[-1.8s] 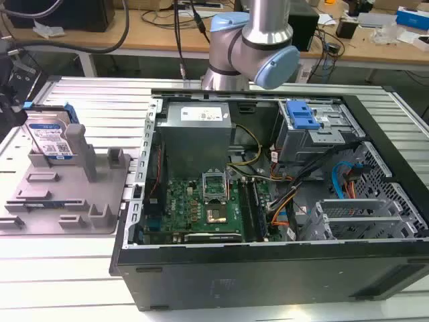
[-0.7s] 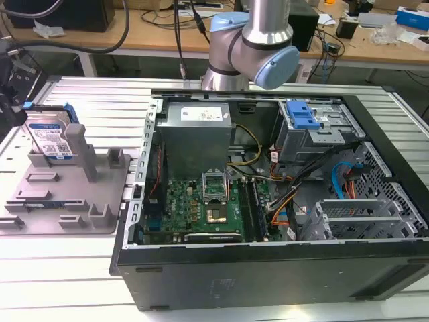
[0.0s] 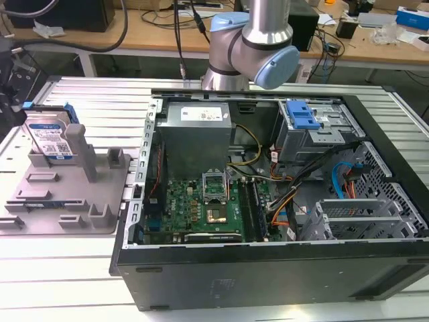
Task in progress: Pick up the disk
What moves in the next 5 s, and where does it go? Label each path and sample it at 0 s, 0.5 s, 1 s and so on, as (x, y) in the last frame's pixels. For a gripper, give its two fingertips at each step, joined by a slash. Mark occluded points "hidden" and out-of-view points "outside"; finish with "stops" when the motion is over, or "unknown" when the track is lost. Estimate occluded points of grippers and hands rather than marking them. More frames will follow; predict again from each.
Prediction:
black robot gripper: (13, 125)/(24, 121) (12, 124)/(23, 122) (12, 123)/(22, 123) (11, 121)/(21, 123) (12, 120)/(21, 124) (15, 117)/(24, 122) (17, 115)/(26, 121) (19, 114)/(27, 119) (20, 113)/(28, 117) (22, 112)/(30, 116) (23, 111)/(31, 114)

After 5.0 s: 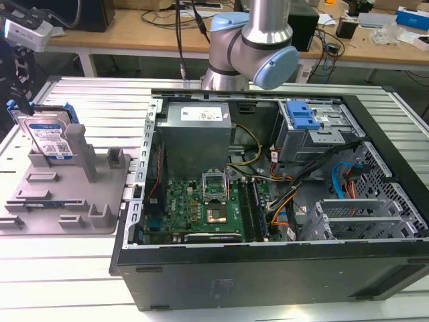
black robot gripper: (23, 111)/(31, 114) (24, 109)/(31, 111) (25, 108)/(32, 109) (25, 109)/(33, 107) (24, 112)/(34, 106) (22, 115)/(35, 104) (21, 118)/(37, 102) (21, 114)/(38, 98) (20, 108)/(38, 92) (17, 101)/(35, 85) (14, 101)/(32, 85)

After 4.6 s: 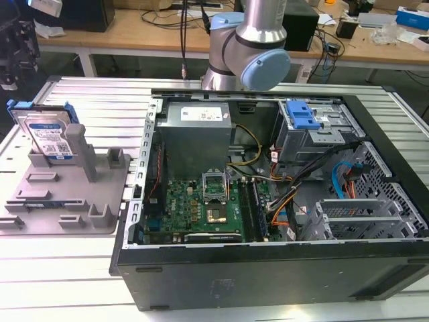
black robot gripper: (16, 100)/(34, 84) (13, 101)/(31, 85) (10, 102)/(28, 87) (8, 104)/(25, 89) (6, 105)/(23, 90) (8, 106)/(25, 91) (11, 108)/(27, 93) (13, 109)/(29, 94) (15, 111)/(30, 96) (17, 113)/(32, 98) (18, 115)/(33, 99)

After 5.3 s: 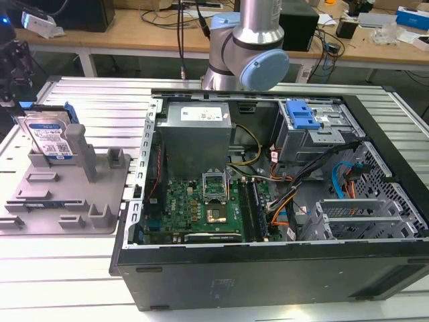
black robot gripper: (19, 116)/(34, 101) (20, 117)/(34, 102) (21, 119)/(35, 103) (22, 120)/(36, 105) (23, 121)/(36, 106) (23, 123)/(37, 108) (24, 124)/(38, 109) stops

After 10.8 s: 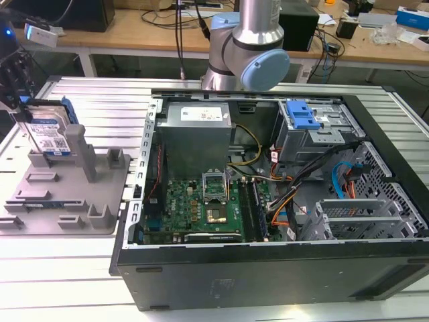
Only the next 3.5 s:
hard disk in blue caddy: (46, 127) (42, 119) (37, 109) (32, 98) (28, 83) (23, 68) (18, 53) (14, 38)
black robot gripper: (25, 121)/(30, 113) (20, 111)/(24, 103) (13, 99)/(18, 91) (7, 87)/(11, 78) outside outside outside outside

